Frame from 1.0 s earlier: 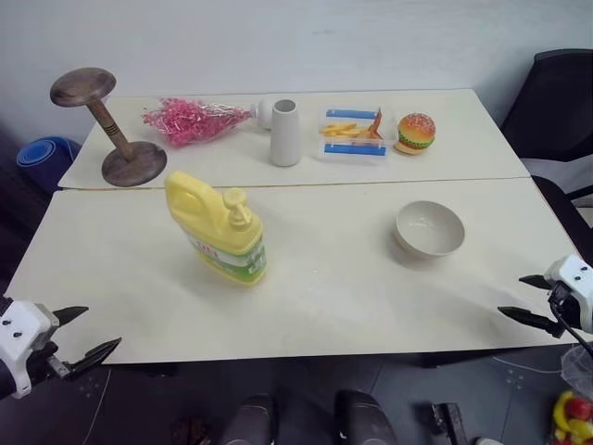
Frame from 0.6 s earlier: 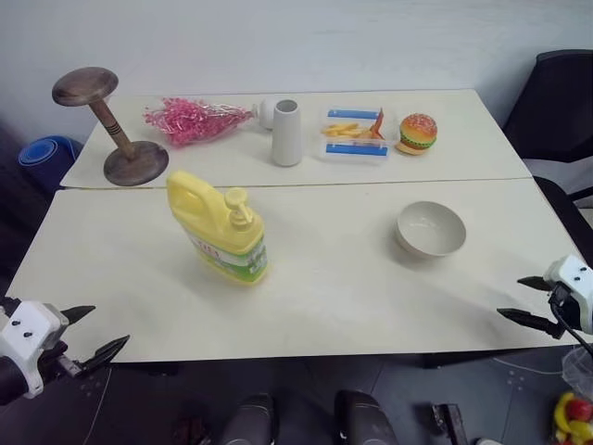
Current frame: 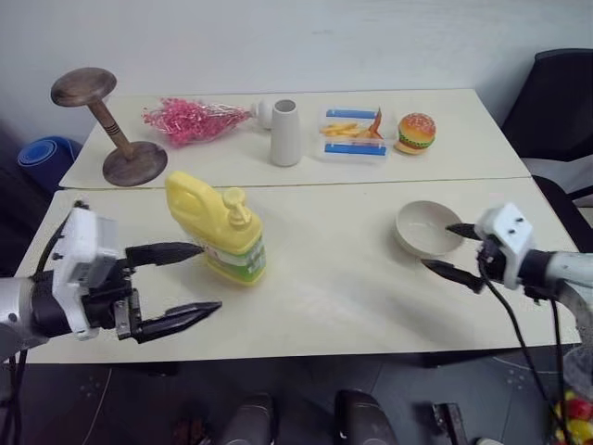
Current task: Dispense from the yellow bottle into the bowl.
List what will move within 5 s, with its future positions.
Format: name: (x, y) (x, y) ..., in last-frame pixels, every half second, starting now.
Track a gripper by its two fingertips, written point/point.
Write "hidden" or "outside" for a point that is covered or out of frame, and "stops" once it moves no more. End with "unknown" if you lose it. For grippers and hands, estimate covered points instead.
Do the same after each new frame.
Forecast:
beige bowl: (430, 229) (430, 229) (430, 229) (429, 225) (394, 230) (325, 247) (274, 261) (284, 257) (297, 236) (291, 241) (286, 246)
left gripper: (205, 248)/(222, 304) (232, 232)/(233, 296) (243, 231)/(242, 295) (240, 221)/(240, 283) (225, 186)/(226, 231) (218, 163)/(218, 180) (237, 180)/(236, 184) (246, 179)/(245, 184) (245, 183)/(244, 187) (242, 187)/(241, 192) (240, 192)/(238, 197)
right gripper: (445, 227)/(421, 261) (405, 228)/(392, 246) (404, 235)/(394, 249) (403, 236)/(397, 246) (384, 247)/(379, 260) (340, 275)/(338, 290) (296, 296)/(300, 306) (304, 285)/(307, 300) (308, 262)/(303, 281) (304, 271)/(302, 287) (301, 280)/(302, 292)

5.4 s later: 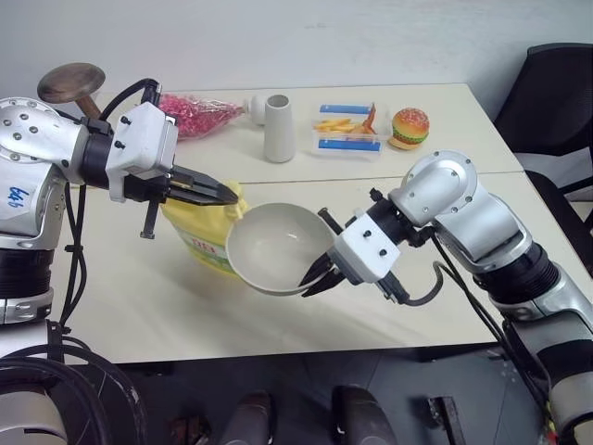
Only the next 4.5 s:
beige bowl: (281, 249) (279, 249) (280, 250) (280, 253) (278, 259) (274, 258) (281, 256) (316, 241) (361, 225) (372, 221)
left gripper: (238, 196)/(236, 201) (236, 189)/(234, 195) (233, 182)/(231, 187) (231, 176)/(229, 182) (234, 184)/(232, 189) (230, 188)/(228, 195) (227, 171)/(226, 186) (193, 156)/(202, 192) (167, 177)/(188, 223) (163, 200)/(187, 244)
right gripper: (298, 286)/(301, 297) (298, 286)/(301, 296) (299, 288)/(303, 297) (299, 291)/(304, 299) (298, 297)/(303, 306) (295, 296)/(300, 304) (301, 292)/(305, 302) (327, 270)/(326, 281) (355, 245)/(349, 261) (366, 231)/(358, 255)

